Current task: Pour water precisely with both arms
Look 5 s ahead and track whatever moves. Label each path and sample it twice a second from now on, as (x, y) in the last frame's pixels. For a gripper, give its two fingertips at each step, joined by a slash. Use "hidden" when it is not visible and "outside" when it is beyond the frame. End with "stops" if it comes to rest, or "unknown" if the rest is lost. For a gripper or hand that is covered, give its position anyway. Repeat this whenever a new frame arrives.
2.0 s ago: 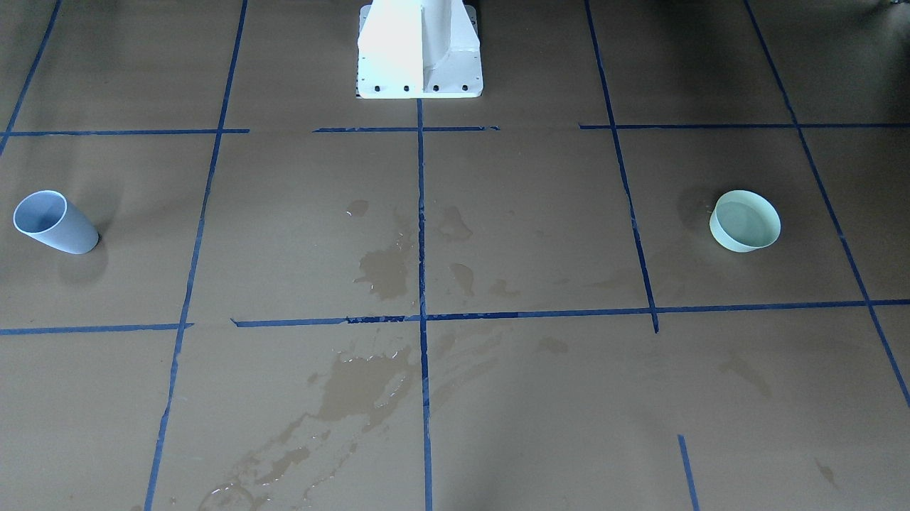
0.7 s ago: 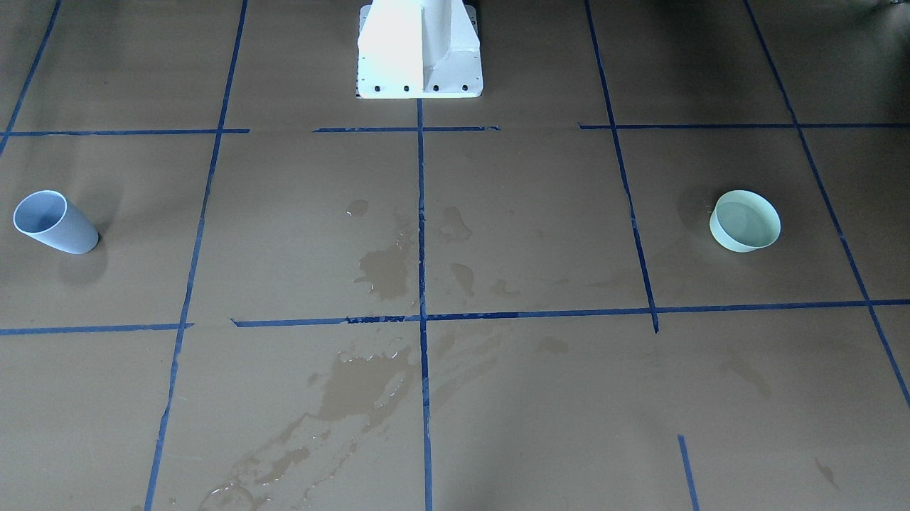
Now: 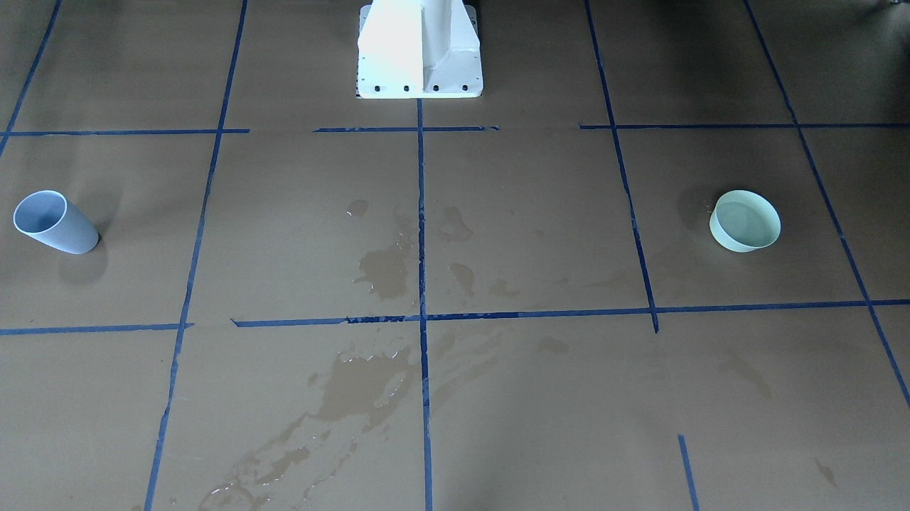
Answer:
mint green bowl: (745, 221) (745, 221) (745, 221) (745, 221) (745, 221) (744, 222) (721, 224) (643, 221) (565, 219) (493, 218) (447, 220)
robot's left gripper: outside outside/(904, 144) (878, 196)/(830, 194) (830, 219)/(785, 217) (803, 220)/(763, 217) (778, 222)/(763, 221) (759, 233)/(758, 233) (698, 246)/(697, 245) (595, 230)/(594, 230) (508, 220)/(506, 220) (463, 225)/(462, 225)

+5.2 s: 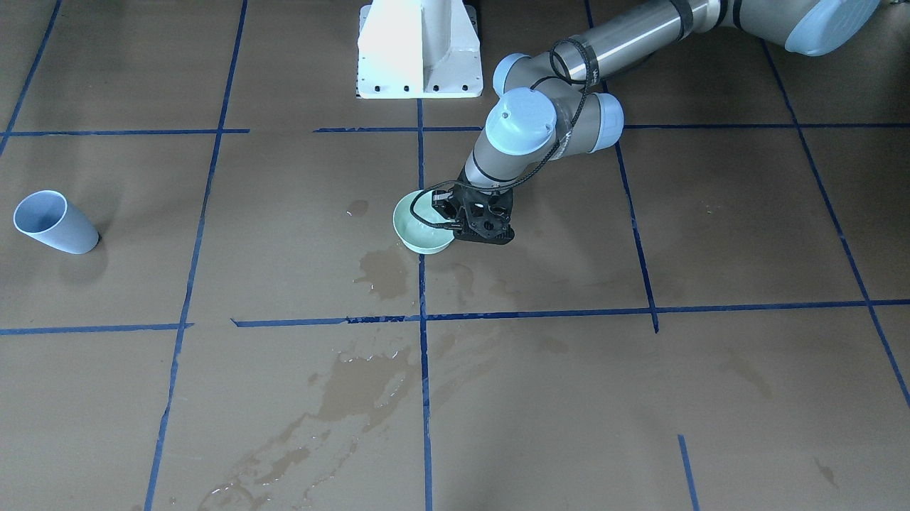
robot's left gripper: (457, 225)/(455, 225) (452, 226)/(449, 225) (457, 226)/(438, 223) (467, 220)/(423, 212) (475, 218)/(429, 211) (482, 213)/(435, 205) (484, 210)/(436, 202) (490, 208)/(443, 200) (495, 206)/(447, 198) stops
robot's right gripper: outside outside outside outside (31, 167)/outside (55, 162)/(1, 182) (70, 172)/(15, 185) (90, 180)/(34, 190) (92, 189)/(36, 194) (90, 201)/(34, 203) (90, 204)/(34, 207)

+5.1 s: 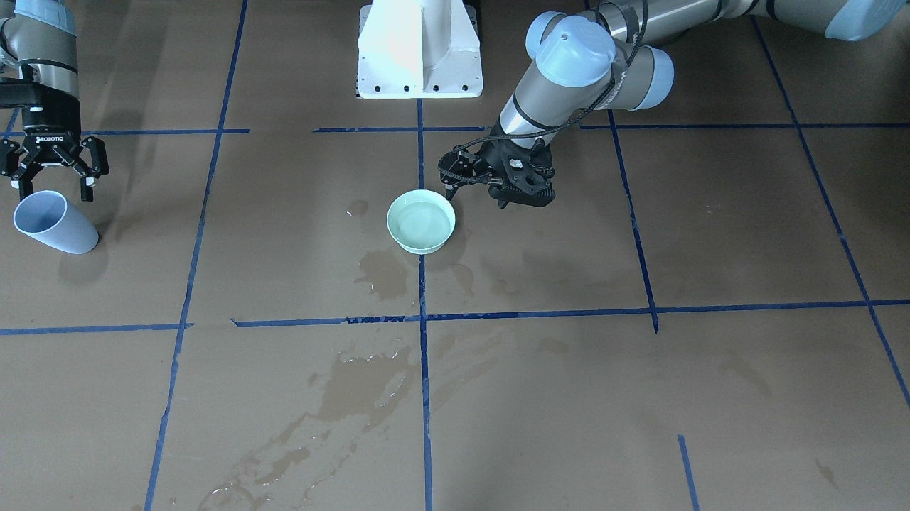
robot's right gripper: (89, 205)/(33, 207) (92, 210)/(37, 212) (99, 217)/(44, 219) (103, 220)/(49, 221) (101, 220)/(46, 221) (100, 221)/(45, 222) (95, 223)/(40, 223) (89, 225)/(33, 225) stops

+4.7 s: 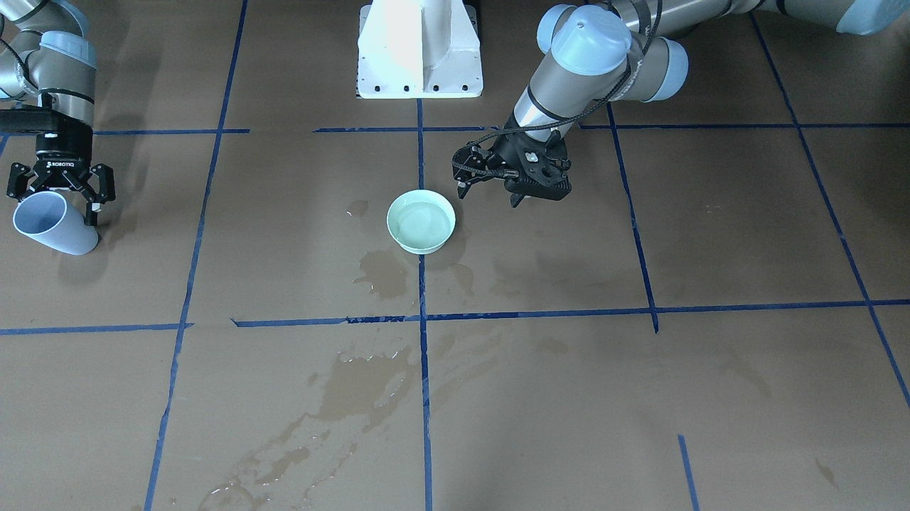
light blue cup: (54, 223) (54, 223) (54, 224) (58, 225) (70, 228) (82, 231) (143, 233) (218, 229) (293, 225) (331, 221) (348, 213)
robot's left gripper: (510, 203)/(462, 195) (512, 200)/(464, 192) (512, 200)/(464, 192) (513, 201)/(465, 193) (513, 201)/(465, 193) (514, 199)/(466, 191) (522, 200)/(474, 193) (532, 203)/(485, 197) (539, 205)/(492, 199) (546, 206)/(499, 201) (558, 203)/(510, 197)
robot's right gripper: (93, 229)/(37, 228) (89, 231)/(33, 231) (91, 235)/(35, 235) (88, 238)/(31, 236) (85, 240)/(31, 239) (112, 248)/(60, 249) (173, 249)/(121, 254) (259, 254)/(208, 261) (330, 247)/(282, 255) (372, 234)/(327, 242) (384, 224)/(343, 232)

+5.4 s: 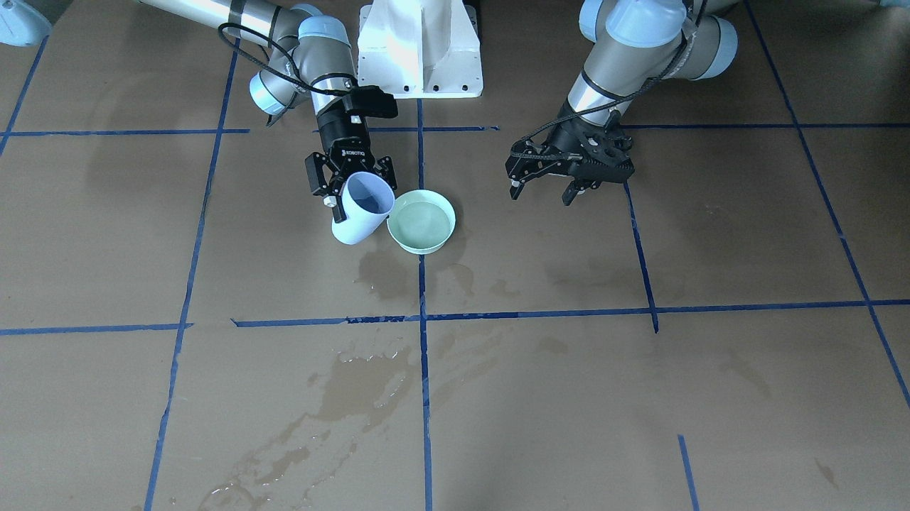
robot's right gripper: (385, 224)/(347, 228) (381, 228)/(346, 228) (376, 230)/(346, 227) (376, 228)/(352, 224) (379, 226)/(361, 221) (382, 226)/(372, 217) (383, 224)/(378, 215) (382, 223)/(379, 213) (384, 222)/(380, 212) (388, 221)/(377, 211) (395, 221)/(371, 213)

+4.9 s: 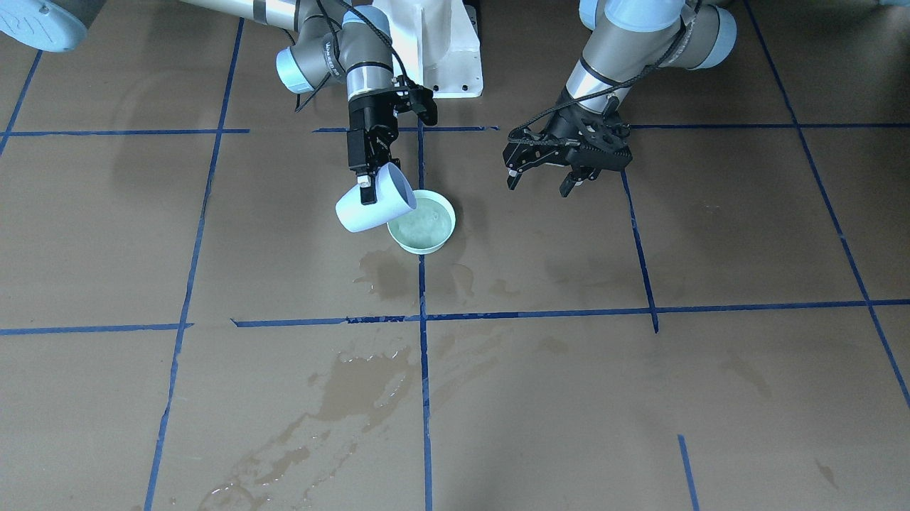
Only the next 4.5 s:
light blue cup: (375, 199) (380, 199) (335, 203) (290, 208) (239, 212) (176, 214) (112, 216) (63, 218) stops
robot's right gripper: (393, 221)/(372, 213) (399, 220)/(367, 215) (396, 214)/(351, 215) (348, 220)/(302, 226) (272, 230)/(226, 237) (194, 235)/(145, 240) (122, 233)/(70, 236) (94, 234)/(44, 237) stops

